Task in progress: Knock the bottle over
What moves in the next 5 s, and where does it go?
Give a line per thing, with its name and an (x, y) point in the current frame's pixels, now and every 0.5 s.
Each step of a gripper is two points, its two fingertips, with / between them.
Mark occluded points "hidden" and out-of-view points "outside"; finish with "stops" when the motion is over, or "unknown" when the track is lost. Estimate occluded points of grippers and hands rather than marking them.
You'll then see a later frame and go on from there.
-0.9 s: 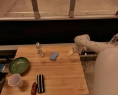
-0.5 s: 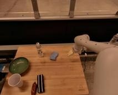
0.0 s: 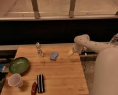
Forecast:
robot's right gripper: (69, 57)/(78, 54) (69, 57)/(78, 54) (70, 57)/(77, 55) (72, 55)/(73, 54) (64, 50)/(65, 50) (55, 47)/(56, 47) (52, 46)/(53, 46) (53, 46)/(53, 45) (50, 44)/(50, 44) (47, 44)/(48, 43) (42, 46)/(42, 45)

